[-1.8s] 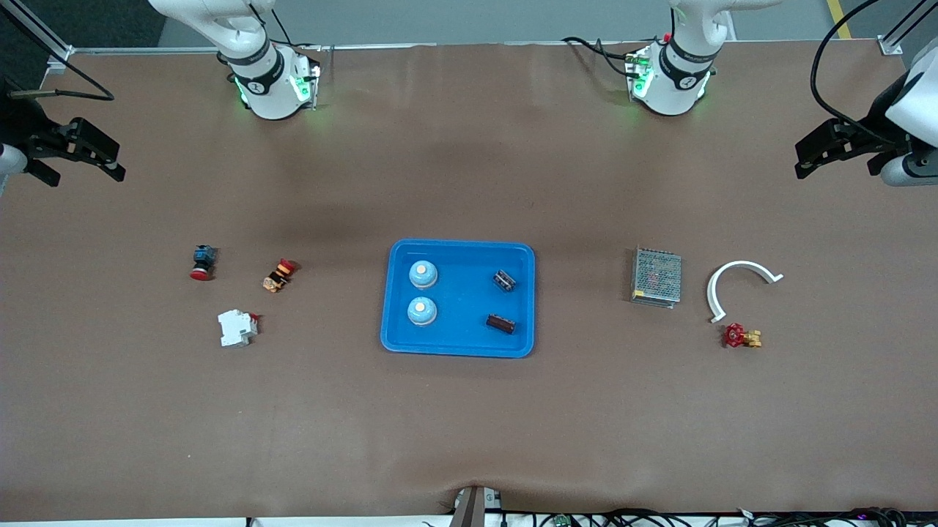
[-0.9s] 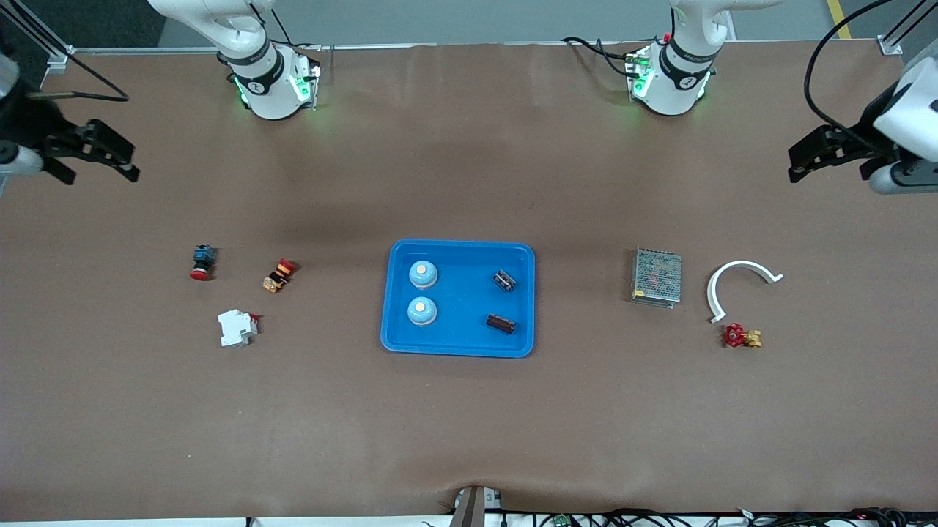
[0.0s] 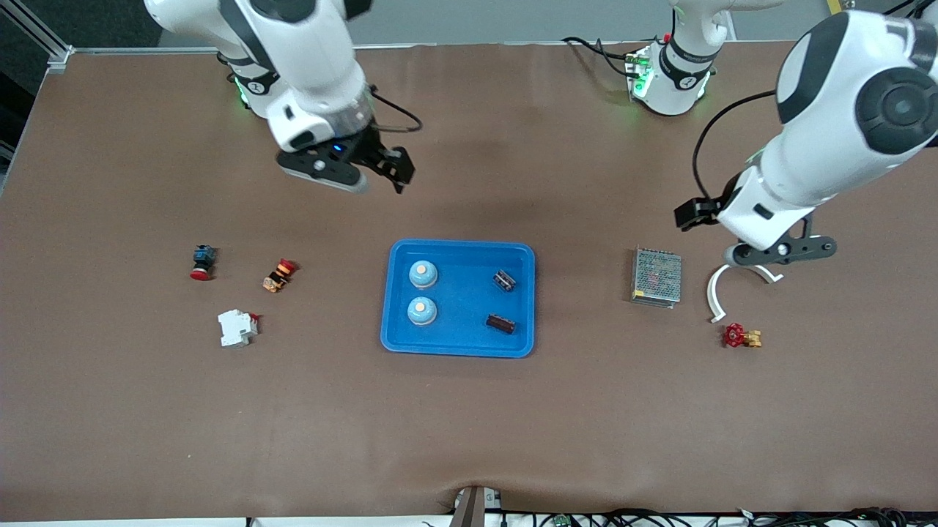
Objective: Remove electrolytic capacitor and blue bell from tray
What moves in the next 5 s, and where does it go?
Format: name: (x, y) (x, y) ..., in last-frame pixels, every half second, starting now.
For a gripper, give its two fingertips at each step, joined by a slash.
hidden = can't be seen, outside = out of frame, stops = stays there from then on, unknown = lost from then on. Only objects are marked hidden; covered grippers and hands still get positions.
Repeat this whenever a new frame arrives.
robot's left gripper: (685, 226)/(740, 220) (634, 243)/(683, 232) (605, 251)/(649, 234) (546, 267)/(580, 243) (510, 280)/(535, 255) (504, 290)/(525, 268) (494, 289)/(513, 271) (503, 291)/(513, 283) (543, 315)/(555, 306) (611, 303)/(625, 295) (621, 280)/(635, 272)
robot's right gripper: (350, 175)/(398, 188) (401, 205)/(447, 214) (404, 219)/(451, 222) (394, 231)/(441, 238) (400, 229)/(446, 235) (416, 249)/(459, 253) (419, 262)/(459, 262) (399, 275)/(440, 273) stops

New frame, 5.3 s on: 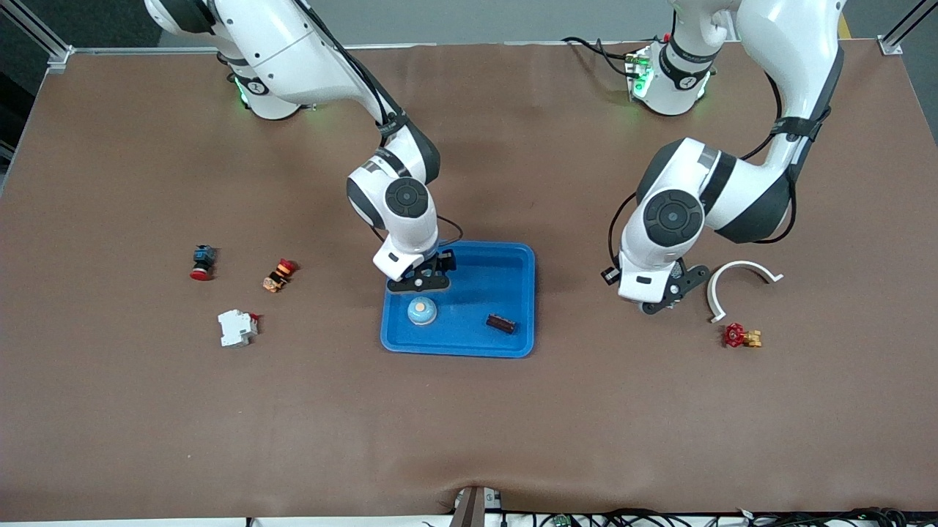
robot's left gripper: (621, 272)/(634, 263) (619, 252)/(632, 243) (638, 254)/(650, 245) (694, 270)/(707, 262) (711, 258)/(723, 251) (710, 252)/(723, 245) (705, 262)/(735, 245) (704, 277)/(744, 257) (645, 294)/(684, 273) (561, 309)/(594, 284) (508, 319)/(536, 294)
robot's right gripper: (404, 276)/(441, 273) (405, 277)/(442, 275) (406, 279)/(443, 276) (409, 279)/(440, 277) (412, 280)/(437, 278) (411, 281)/(437, 278) (354, 279)/(382, 271) (268, 280)/(298, 267) (215, 273)/(242, 258) (208, 268)/(233, 254) (224, 270)/(248, 256)

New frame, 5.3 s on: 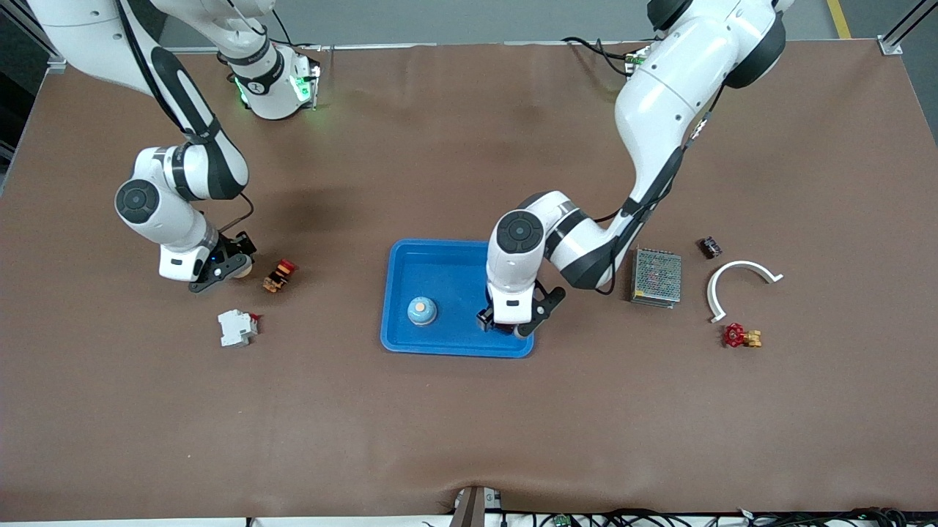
dark brown electrolytic capacitor: (501, 324) (501, 324) (499, 325) (518, 332) (580, 334) (660, 326) (740, 318) (766, 310) (754, 304) stops
robot's left gripper: (490, 325)/(512, 302) (489, 331)/(505, 312) (493, 326)/(500, 318) (506, 338)/(514, 329) (588, 329)/(598, 319) (691, 317)/(704, 310) (753, 312)/(765, 305) (759, 304)/(769, 298) (748, 303)/(758, 297) (741, 308)/(758, 296) (747, 332)/(782, 310)
robot's right gripper: (226, 274)/(248, 260) (231, 277)/(253, 264) (224, 280)/(256, 260) (215, 272)/(249, 252) (206, 258)/(247, 242) (283, 251)/(329, 248) (377, 266)/(419, 271) (397, 292)/(436, 298) (393, 304)/(432, 309) (397, 309)/(435, 313) (400, 309)/(437, 313)

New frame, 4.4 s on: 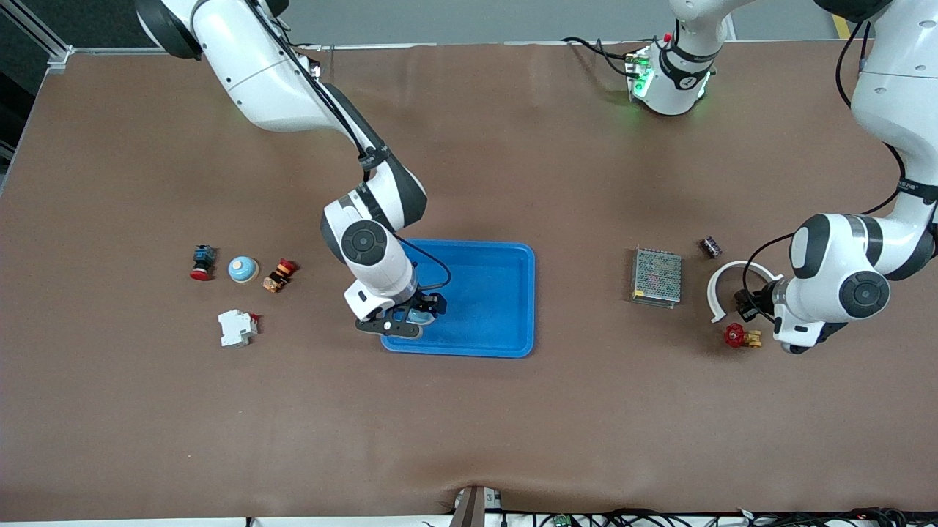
light blue bell: (422, 310) (422, 310) (422, 310) (422, 310) (422, 310) (410, 308) (339, 315) (229, 339) (177, 350) (185, 347) (191, 344)
robot's left gripper: (742, 306)/(756, 296) (745, 328)/(779, 306) (763, 341)/(805, 321) (795, 325)/(849, 310) (797, 308)/(856, 297) (797, 292)/(856, 283) (791, 254)/(854, 247) (777, 218)/(842, 212) (773, 196)/(835, 190) (785, 187)/(846, 183) (784, 173)/(846, 169)
robot's right gripper: (396, 309)/(435, 313) (400, 309)/(437, 313) (402, 310)/(439, 314) (407, 310)/(441, 313) (412, 312)/(438, 315) (408, 306)/(436, 308) (326, 314)/(357, 307) (211, 348)/(241, 329) (157, 364)/(183, 339) (172, 361)/(193, 337) (180, 353)/(198, 329)

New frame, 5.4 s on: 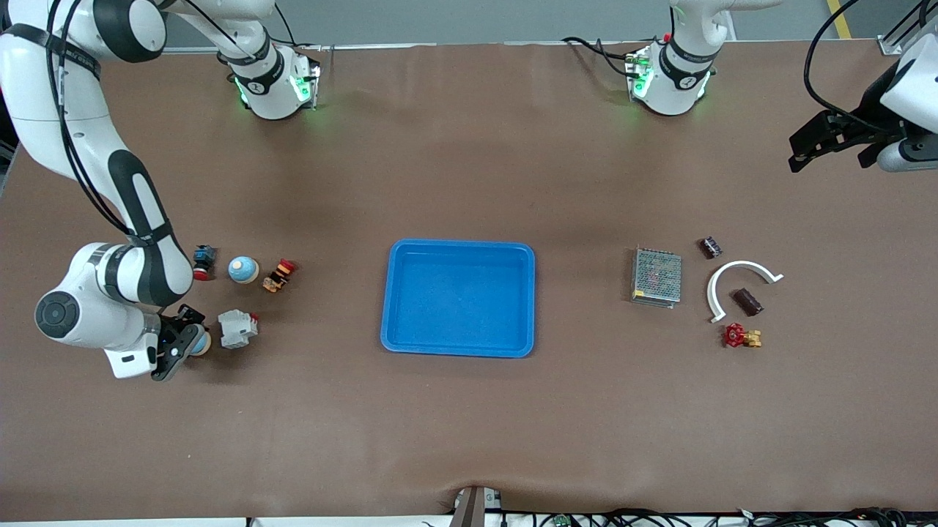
robot's right gripper: (185, 353)/(202, 330) (178, 357)/(202, 325) (172, 357)/(198, 324) (145, 324)/(184, 297) (95, 284)/(150, 273) (66, 249)/(127, 244) (45, 227)/(107, 226) (29, 222)/(93, 222) (37, 206)/(100, 206) (38, 203)/(102, 203) (43, 200)/(106, 200)

